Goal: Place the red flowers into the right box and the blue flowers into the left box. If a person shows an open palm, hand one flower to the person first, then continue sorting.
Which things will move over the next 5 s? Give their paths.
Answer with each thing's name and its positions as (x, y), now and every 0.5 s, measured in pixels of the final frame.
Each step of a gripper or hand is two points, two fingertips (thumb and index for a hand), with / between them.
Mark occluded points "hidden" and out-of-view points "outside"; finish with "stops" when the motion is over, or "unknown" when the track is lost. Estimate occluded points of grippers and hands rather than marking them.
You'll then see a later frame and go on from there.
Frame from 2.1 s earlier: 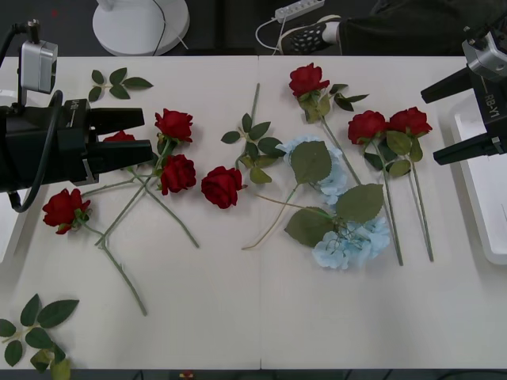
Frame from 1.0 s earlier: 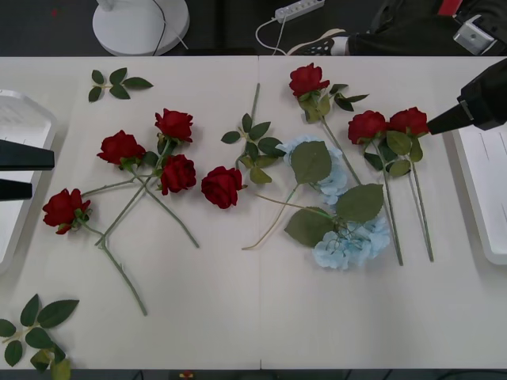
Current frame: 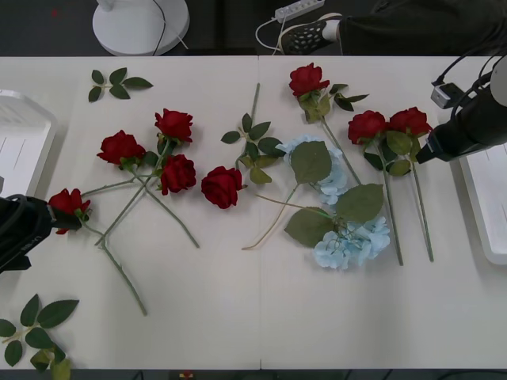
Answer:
red rose with bent stem: (87, 237) (87, 237) (87, 237) (87, 237) (89, 238) (90, 238) (59, 233) (42, 227) (74, 223) (74, 234) (74, 234)
red rose: (152, 164) (152, 164) (152, 164) (152, 164) (153, 162) (153, 161) (145, 162) (141, 163) (145, 166) stops
red rose with leaves: (411, 165) (411, 165) (411, 165) (411, 165) (401, 164) (391, 163) (455, 116) (505, 79) hidden hidden hidden
left gripper: (80, 224)/(30, 264) (95, 233)/(51, 263) (109, 243)/(71, 262) (124, 252)/(92, 260) (120, 249)/(101, 255) (116, 245)/(111, 249) (78, 239)/(73, 243) (51, 228)/(46, 235) (64, 205)/(54, 223) (71, 218)/(55, 224) (84, 249)/(71, 245)
right gripper: (417, 158)/(436, 150) (408, 165)/(431, 159) (399, 173)/(426, 167) (390, 180)/(421, 176) (391, 176)/(409, 173) (391, 172)/(398, 171) outside outside outside outside outside

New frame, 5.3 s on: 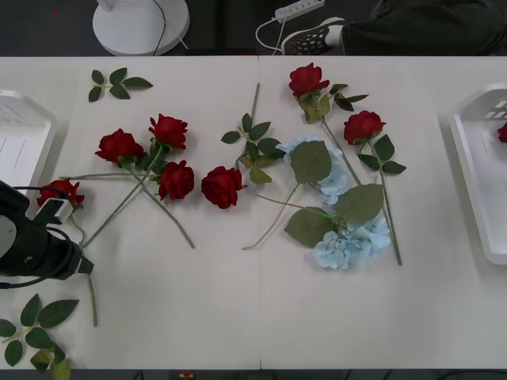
red rose with bent stem: (74, 234) (75, 234) (77, 234) (97, 226) (89, 204) (109, 83) (181, 42) (268, 29) (323, 37) (334, 38) (334, 38)
red rose with leaves: (376, 169) (376, 169) (376, 169) (376, 169) (376, 169) (379, 169) (419, 143) (501, 83) hidden hidden hidden
left gripper: (92, 268)/(80, 257) (95, 261)/(86, 257) (98, 255)/(92, 257) (97, 247)/(93, 250) (97, 227)/(93, 232) (129, 131)/(127, 140) (207, 71)/(203, 78) (284, 35)/(280, 42) (340, 44)/(336, 51) (351, 46)/(347, 52) (351, 46)/(347, 52)
right gripper: outside outside (374, 147)/(400, 148) (360, 159)/(388, 161) (362, 171)/(385, 170) (377, 165)/(383, 165) (397, 154)/(402, 154) outside outside outside outside

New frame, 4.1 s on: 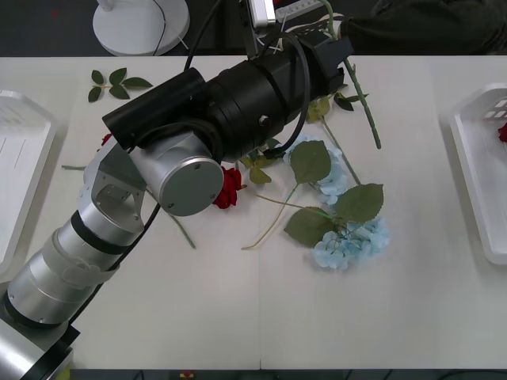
red rose with bent stem: (334, 38) (334, 38) (334, 38) (334, 38) (334, 38) (334, 38) (334, 38) (334, 38) (331, 40) (321, 44) (323, 50)
left gripper: (351, 46)/(347, 52) (351, 46)/(347, 52) (351, 46)/(347, 52) (351, 46)/(347, 52) (351, 46)/(347, 52) (351, 46)/(347, 52) (351, 46)/(347, 52) (351, 46)/(347, 52) (353, 45)/(346, 54) (364, 38)/(341, 60) (372, 33)/(335, 67)
right gripper: outside outside outside outside outside (425, 119)/(431, 123) (393, 127)/(400, 129) (356, 133)/(363, 130) (347, 139)/(350, 139) (345, 140)/(347, 142) (350, 142)/(352, 145)

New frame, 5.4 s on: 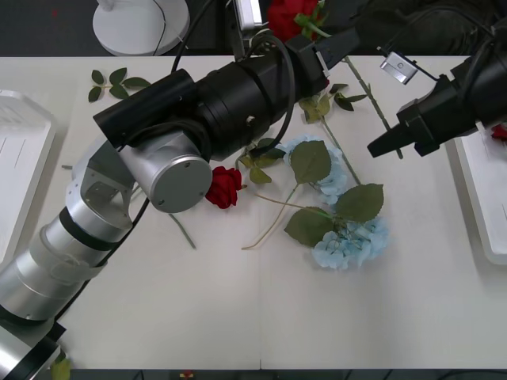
red rose with bent stem: (330, 59) (442, 57) hidden hidden hidden hidden hidden hidden hidden hidden hidden
red rose: (141, 179) (141, 179) (141, 179) (141, 179) (141, 179) (141, 179) (141, 179) (141, 179) (141, 179) (140, 179) (148, 169)
red rose with bent stem: (143, 177) (143, 177) (143, 177) (143, 177) (143, 177) (143, 177) (143, 177) (143, 177) (143, 177) (143, 178) (145, 156)
red rose with leaves: (320, 112) (320, 112) (320, 112) (320, 112) (320, 112) (320, 112) (320, 112) (320, 112) (320, 112) (321, 110) (328, 127)
left gripper: (356, 36)/(323, 72) (260, 90)/(237, 103) (187, 127)/(166, 132) (143, 146)/(124, 154) (117, 152)/(107, 168) (102, 158)/(95, 182) (93, 163)/(88, 196) (89, 165)/(86, 201) (99, 162)/(97, 189) (97, 169)/(96, 182) (98, 172)/(97, 178)
right gripper: (369, 149)/(372, 153) outside outside outside outside outside outside (463, 159)/(496, 204) (380, 165)/(410, 222) (330, 186)/(353, 241) (294, 199)/(310, 249)
human hand: outside outside outside outside outside outside outside outside (360, 55)/(349, 61) (348, 89)/(341, 97) (349, 124)/(349, 137)

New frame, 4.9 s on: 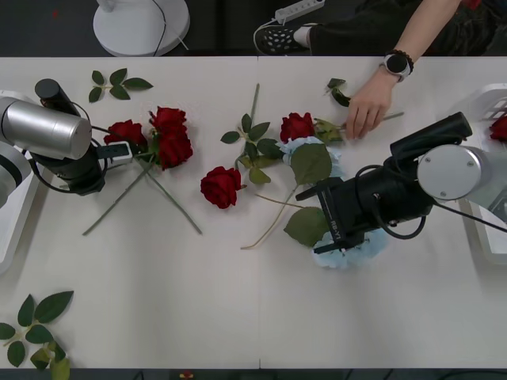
red rose: (146, 158) (155, 163) (158, 166) stops
red rose: (147, 169) (154, 170) stops
red rose with bent stem: (143, 157) (152, 151) (153, 147) (151, 146) (154, 146) (162, 123) (177, 74) (218, 39) (282, 27) (314, 27) (318, 24)
blue hydrangea: (337, 226) (337, 226) (337, 226) (337, 226) (337, 226) (344, 222) (365, 184) (396, 125) (416, 135) (414, 175) (406, 177)
left gripper: (97, 172)/(95, 177) (104, 173)/(105, 178) (103, 174)/(106, 179) (101, 174)/(103, 179) (105, 175)/(107, 179) (127, 168)/(127, 173) (178, 142)/(177, 147) (253, 104)/(254, 110) (330, 84)/(331, 90) (363, 82)/(365, 89) (368, 77)/(369, 83)
right gripper: (297, 198)/(314, 251) (281, 203)/(292, 242) (279, 212)/(284, 230) (282, 217)/(284, 223) (282, 217)/(284, 224) (289, 222)/(291, 228) (324, 214)/(328, 220) (375, 183)/(379, 188) (398, 192)/(402, 196) (401, 226)/(406, 228) (390, 233)/(410, 228)

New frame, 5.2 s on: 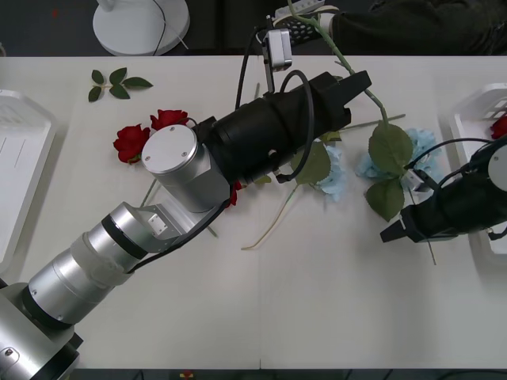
red rose with bent stem: (318, 24) (318, 24) (318, 24) (318, 24) (318, 24) (318, 24) (318, 24) (317, 24) (317, 24) (349, 40) (425, 81)
left gripper: (368, 77)/(369, 83) (368, 77)/(370, 83) (369, 77)/(370, 84) (369, 78)/(371, 84) (369, 78)/(371, 84) (370, 77)/(370, 84) (373, 76)/(369, 84) (376, 76)/(367, 85) (383, 73)/(362, 87) (364, 77)/(334, 96) (300, 93)/(277, 107)
right gripper: (382, 237)/(412, 227) (428, 198)/(443, 192) (449, 163)/(452, 141) (438, 138)/(438, 111) (393, 127)/(401, 108) (377, 120)/(385, 106) (374, 119)/(380, 110) (371, 118)/(375, 113) (369, 118)/(372, 116) (370, 119)/(372, 116) outside

